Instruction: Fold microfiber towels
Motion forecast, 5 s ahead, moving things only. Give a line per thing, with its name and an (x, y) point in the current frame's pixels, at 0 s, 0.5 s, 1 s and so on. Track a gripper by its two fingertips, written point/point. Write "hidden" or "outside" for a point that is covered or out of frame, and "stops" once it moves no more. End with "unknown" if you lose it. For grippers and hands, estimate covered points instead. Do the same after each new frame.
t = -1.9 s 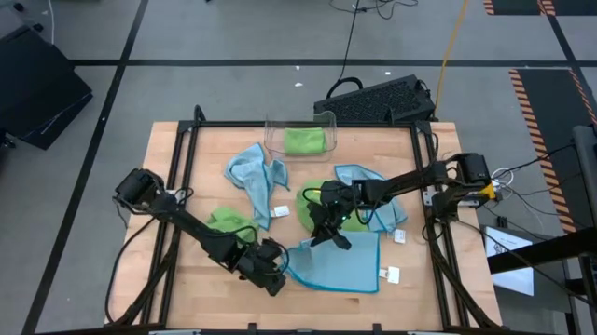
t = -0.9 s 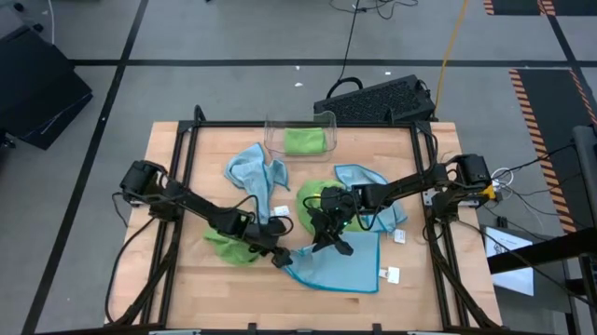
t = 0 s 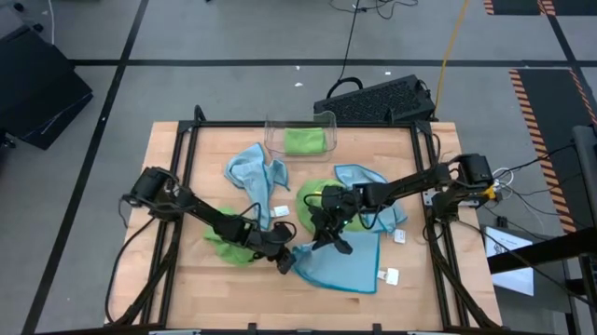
light blue microfiber towel: (337, 262) (333, 259) (312, 263) (312, 248) (316, 226) (320, 238) (324, 237) (327, 230) stops
robot's left gripper: (295, 262)/(295, 262) (292, 255)/(292, 255) (284, 251)/(284, 251) (292, 246)/(292, 246) (296, 186)/(296, 186) (305, 247)/(305, 247) (299, 217)/(299, 217) (296, 202)/(296, 202) (302, 219)/(302, 219) (303, 218)/(303, 218) (303, 206)/(303, 206)
robot's right gripper: (311, 249)/(311, 249) (320, 241)/(320, 241) (326, 252)/(326, 252) (325, 254)/(325, 254) (322, 183)/(322, 183) (336, 218)/(336, 218) (335, 210)/(336, 210) (332, 191)/(333, 190) (342, 210)/(342, 210) (342, 211)/(342, 210) (342, 198)/(343, 195)

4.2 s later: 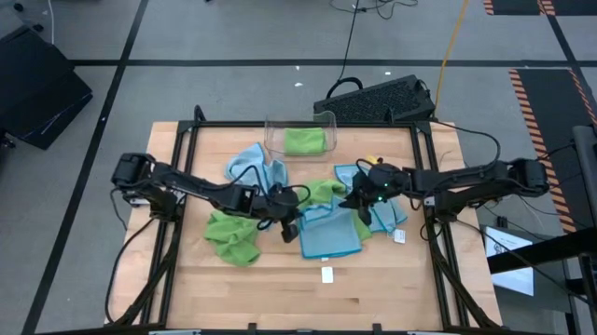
robot's left gripper: (304, 213)/(304, 213) (302, 217)/(302, 217) (303, 202)/(303, 202) (304, 203)/(304, 203) (304, 203)/(304, 203) (304, 203)/(304, 203) (304, 203)/(304, 203) (304, 203)/(304, 203) (307, 204)/(307, 204) (306, 222)/(306, 222) (306, 238)/(306, 238)
robot's right gripper: (338, 204)/(338, 204) (341, 202)/(341, 201) (347, 208)/(349, 201) (345, 203)/(346, 193) (343, 204)/(343, 203) (347, 198)/(347, 195) (351, 207)/(351, 198) (345, 207)/(345, 200) (347, 198)/(347, 198) (355, 220)/(355, 220) (359, 241)/(359, 241)

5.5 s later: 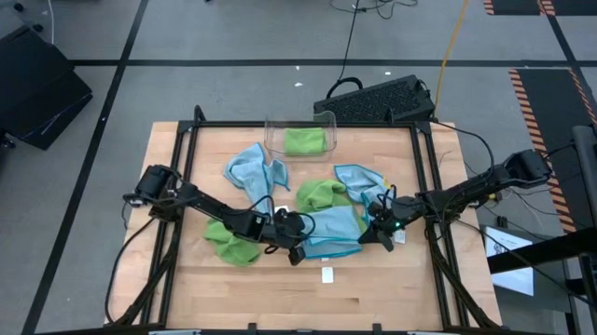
light blue microfiber towel: (329, 233) (326, 234) (326, 236) (326, 237) (326, 237) (326, 237) (322, 237) (319, 237) stops
robot's left gripper: (306, 238)/(306, 238) (302, 236)/(305, 242) (298, 223)/(305, 234) (296, 198)/(304, 211) (295, 211)/(302, 224) (298, 218)/(302, 226) (296, 223)/(296, 224) (294, 221)/(294, 223) (292, 226)/(293, 228) (293, 221)/(294, 223) (293, 220)/(294, 223)
robot's right gripper: (358, 244)/(358, 244) (359, 248)/(359, 243) (358, 241)/(361, 238) (355, 233)/(358, 232) (345, 210)/(353, 210) (343, 213)/(353, 210) (341, 210)/(348, 207) (338, 206)/(343, 203) (332, 209)/(338, 204) (336, 214)/(340, 208) (338, 219)/(339, 214)

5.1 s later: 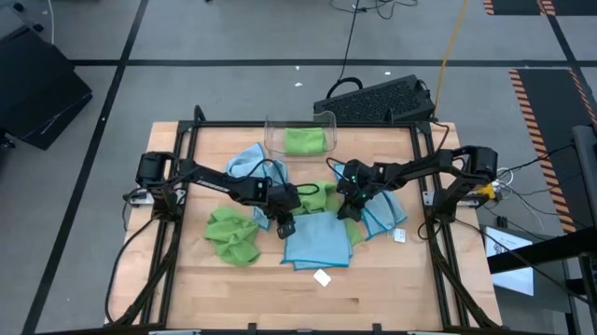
light blue microfiber towel: (317, 240) (318, 239) (319, 240) (321, 243) (323, 249) (324, 255) (325, 258) stops
robot's left gripper: (293, 220)/(294, 223) (288, 225)/(289, 227) (289, 223)/(289, 223) (295, 237)/(295, 237) (295, 247)/(295, 247) (296, 257)/(296, 257) (298, 266)/(298, 267) (295, 277)/(297, 285) (307, 239)/(315, 252) (307, 243)/(315, 254) (333, 261)/(334, 264)
robot's right gripper: (338, 218)/(339, 214) (339, 210)/(339, 210) (339, 213)/(339, 213) (346, 214)/(346, 214) (351, 237)/(351, 237) (356, 250)/(356, 250) (361, 259)/(360, 257) (360, 261)/(359, 254) (356, 258)/(362, 251) (357, 252)/(366, 247) (348, 255)/(357, 249)

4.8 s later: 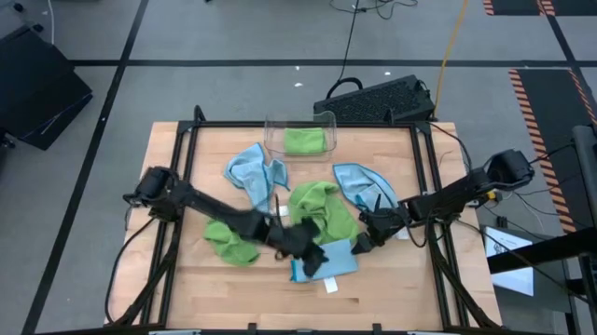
light blue microfiber towel: (324, 261) (324, 261) (321, 261) (321, 262) (331, 264) (339, 251) (346, 227) (345, 187) (323, 137) (297, 119) (286, 125)
robot's left gripper: (325, 253)/(329, 260) (332, 256)/(332, 256) (319, 254)/(320, 256) (320, 255)/(321, 256) (328, 242)/(329, 244) (330, 224)/(335, 239) (326, 198)/(335, 209) (301, 188)/(311, 193) (297, 199)/(301, 201) (275, 157)/(279, 159) (264, 144)/(269, 145)
robot's right gripper: (350, 253)/(360, 248) (347, 256)/(355, 249) (341, 257)/(346, 251) (338, 257)/(339, 256) (343, 254)/(343, 253) (348, 249)/(348, 248) (353, 230)/(353, 230) (352, 185)/(351, 185) (325, 125)/(325, 125) (296, 107)/(296, 107) (283, 114)/(284, 114)

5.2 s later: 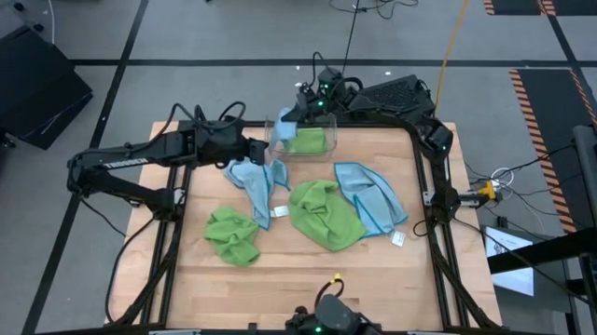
light blue microfiber towel: (284, 128) (285, 131) (286, 133) (294, 136) (299, 136) (304, 134) stops
robot's left gripper: (264, 142)/(269, 143) (264, 139)/(268, 140) (264, 140)/(269, 141) (264, 140)/(268, 141) (264, 140)/(269, 141) (264, 140)/(269, 142) (264, 140)/(269, 142) (265, 142)/(269, 143) (255, 152)/(259, 155) (269, 179)/(274, 181) (304, 212)/(312, 220)
robot's right gripper: (280, 119)/(281, 119) (279, 124)/(279, 125) (285, 124)/(286, 124) (299, 130)/(300, 130) (305, 129)/(306, 129) (313, 126)/(314, 126) (313, 126)/(320, 126) (327, 115)/(336, 114) (343, 106)/(351, 102) (364, 121)/(371, 115) (381, 143)/(387, 137)

